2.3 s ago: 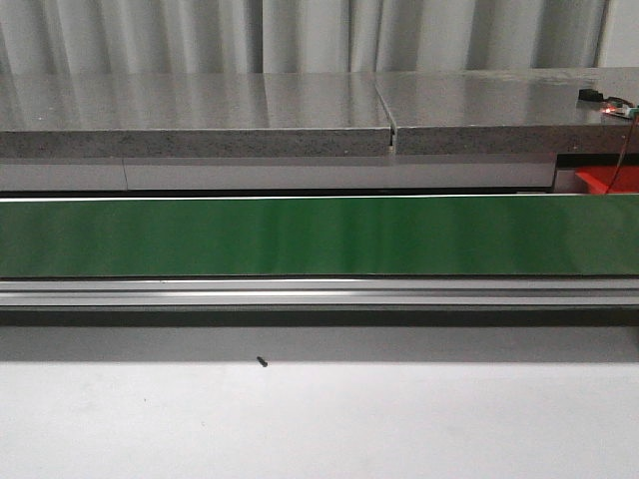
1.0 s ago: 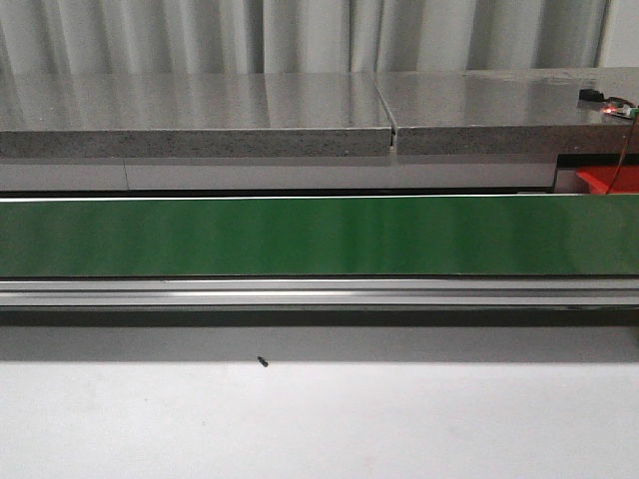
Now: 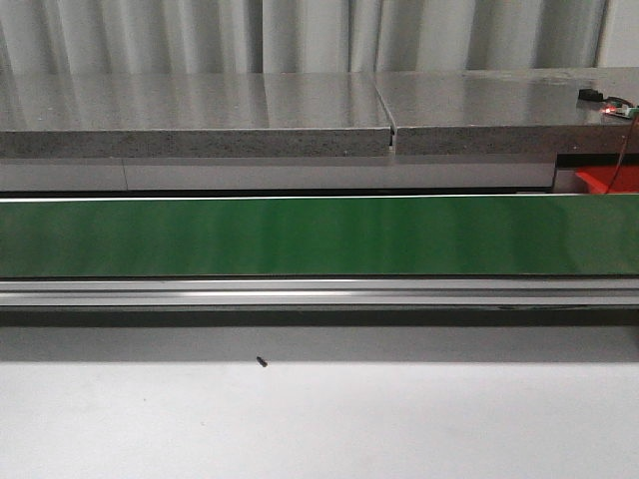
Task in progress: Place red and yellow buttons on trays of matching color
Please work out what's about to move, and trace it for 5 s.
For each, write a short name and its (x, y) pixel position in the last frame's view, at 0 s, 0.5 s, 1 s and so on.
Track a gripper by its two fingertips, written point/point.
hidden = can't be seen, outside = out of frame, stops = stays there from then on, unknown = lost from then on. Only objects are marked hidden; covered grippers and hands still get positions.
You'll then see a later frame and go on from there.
red mushroom push button: hidden hidden hidden hidden hidden hidden (9, 204) (26, 198) (50, 198) (75, 197) (103, 197)

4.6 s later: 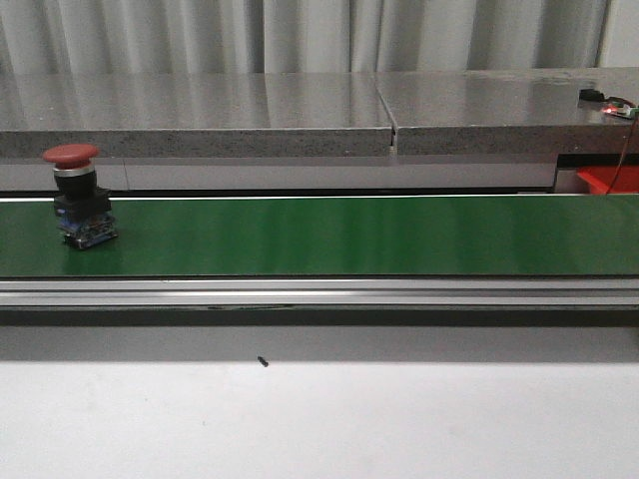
red mushroom push button: (80, 197) (109, 197) (137, 197) (165, 196) (194, 196) (224, 196) (252, 196) (279, 196) (307, 196) (335, 195) (363, 195)
red push button with yellow tab: hidden hidden hidden hidden hidden hidden hidden hidden (2, 222) (4, 210) (16, 199)

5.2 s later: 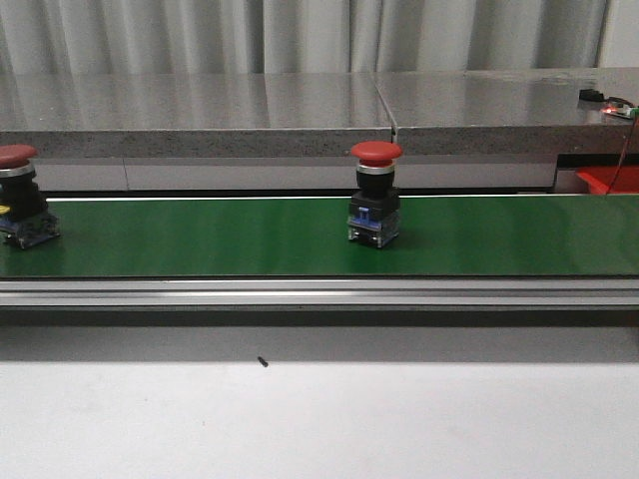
red mushroom push button: (375, 195) (406, 195) (436, 194) (469, 194) (500, 192) (538, 120) hidden hidden hidden hidden hidden
red push button with yellow tab: (22, 198) (49, 197) (77, 197) (108, 197) (136, 196) (160, 196) (188, 195) (216, 195) (244, 195) (275, 195) (306, 195)
robot's right gripper: outside outside (610, 57)/outside (484, 116)/(554, 122) (484, 173)/(537, 169) (506, 121)/(540, 120) outside outside outside outside outside

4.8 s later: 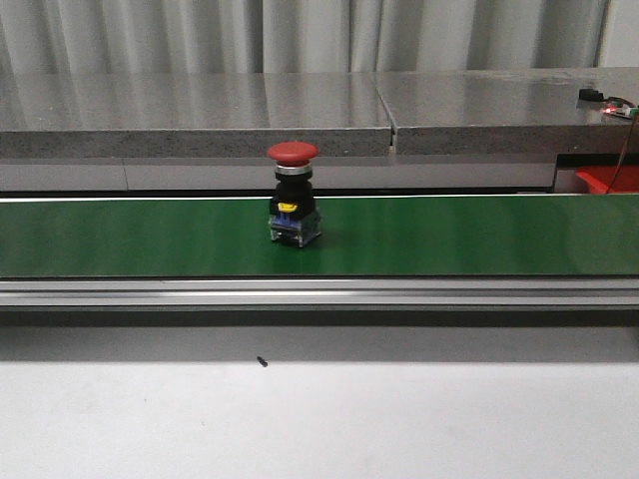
red push button with yellow tab: (294, 195) (324, 195) (355, 194) (384, 194) (411, 194) (437, 193) (498, 145) hidden hidden hidden hidden
robot's right gripper: outside outside (533, 99)/(592, 94) (447, 131)/(502, 123) (421, 137)/(475, 132) (415, 172)/(467, 166) (448, 146)/(480, 144) outside outside outside outside

